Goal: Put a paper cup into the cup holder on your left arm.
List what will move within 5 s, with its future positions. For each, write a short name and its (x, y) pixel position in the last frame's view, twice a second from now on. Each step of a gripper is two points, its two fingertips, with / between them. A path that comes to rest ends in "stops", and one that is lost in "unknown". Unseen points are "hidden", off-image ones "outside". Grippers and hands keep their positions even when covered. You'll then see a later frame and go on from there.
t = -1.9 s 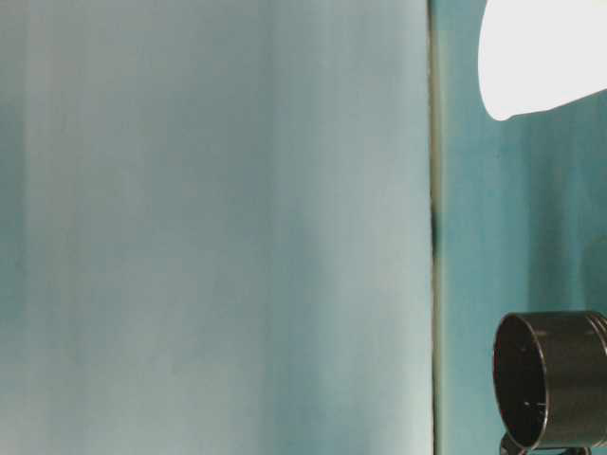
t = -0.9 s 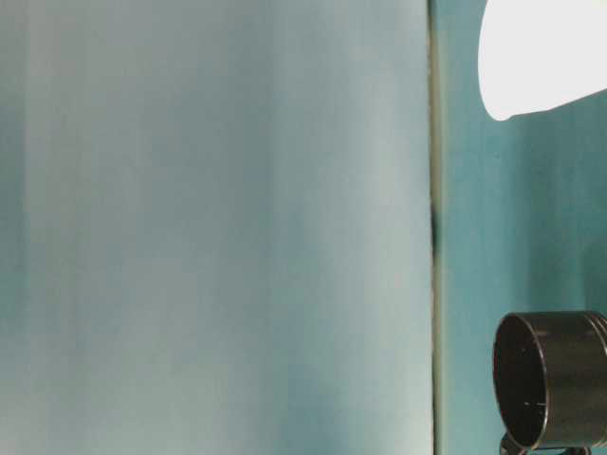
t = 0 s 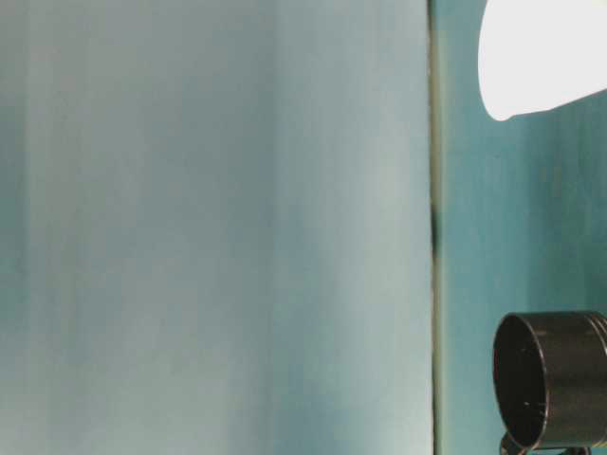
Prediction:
black cup holder with handle: (565, 384) (565, 384) (565, 384) (565, 384) (565, 384) (563, 372) (526, 347) (489, 320) (504, 281) (520, 241) (538, 215)
left gripper: outside outside outside (531, 442)/(579, 453) (536, 432)/(565, 449) (545, 419)/(561, 440) (500, 404)/(515, 419) (457, 385)/(472, 395) (472, 347)/(488, 356) (489, 309)/(505, 316) (508, 284)/(524, 291)

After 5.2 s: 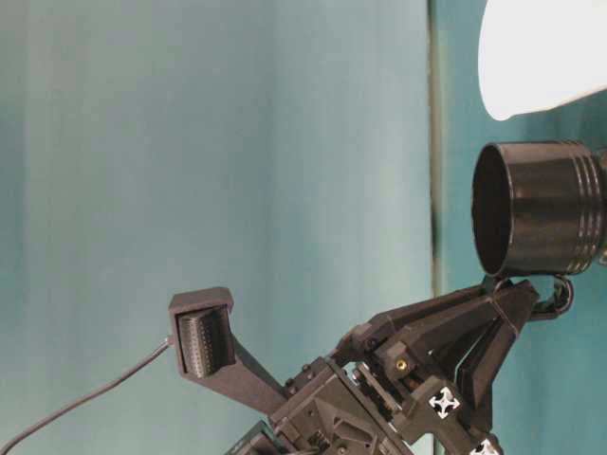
black cup holder with handle: (547, 213) (553, 212) (561, 212) (566, 210) (569, 207) (567, 204) (567, 199) stops
left gripper: (518, 282)/(534, 289) (526, 282)/(542, 287) (533, 282)/(549, 287) (539, 279)/(556, 286) (544, 276)/(560, 283) (547, 275)/(565, 282) (539, 275)/(578, 283) (528, 282)/(586, 293) (512, 309)/(574, 329) (515, 328)/(578, 352) (521, 343)/(584, 369)
right gripper: outside outside outside outside outside outside outside outside outside (436, 23)/(409, 40) (503, 43)/(483, 51)

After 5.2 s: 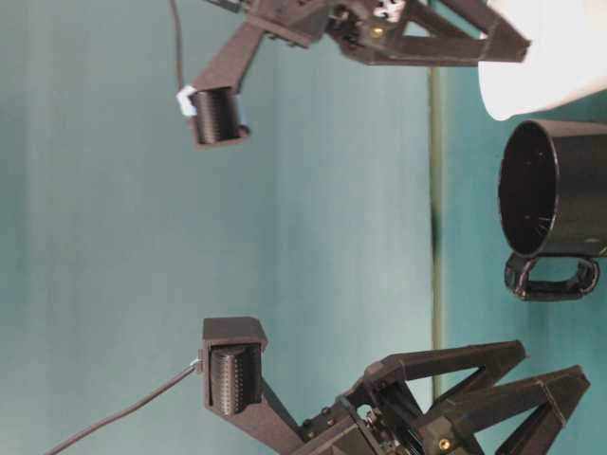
white paper cup: (554, 45) (552, 43) (529, 22) (471, 89) (412, 157) (446, 188) (491, 182) (503, 178) (506, 180) (509, 183) (512, 187)
left gripper: (523, 348)/(586, 375) (524, 349)/(586, 376) (524, 350)/(586, 376) (521, 354)/(583, 381) (519, 358)/(580, 385) stops
right gripper: (528, 50)/(510, 55) (527, 41)/(519, 45) (499, 31)/(493, 34) (431, 89)/(427, 92) (362, 147)/(361, 151) (408, 179)/(405, 180) (461, 178)/(455, 179) (473, 175)/(467, 177) (472, 177)/(467, 180) (471, 181)/(466, 184) (471, 184)/(465, 188)

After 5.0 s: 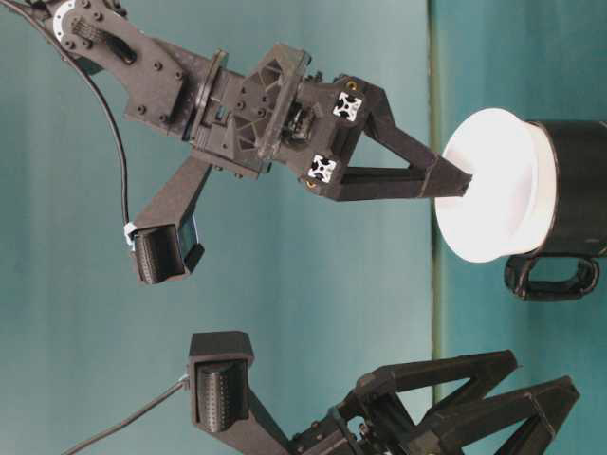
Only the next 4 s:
left gripper: (516, 358)/(576, 386) (513, 358)/(573, 386) (511, 358)/(570, 386) (504, 356)/(563, 383) (490, 355)/(547, 381) (479, 355)/(534, 380) (475, 355)/(529, 380) (477, 359)/(532, 385) (481, 365)/(537, 392)
right gripper: (470, 184)/(465, 188) (442, 191)/(436, 194) (400, 176)/(395, 179) (364, 119)/(352, 128) (360, 81)/(339, 103) (355, 46)/(335, 75) (351, 33)/(331, 64) (355, 31)/(335, 62) (363, 25)/(342, 57)

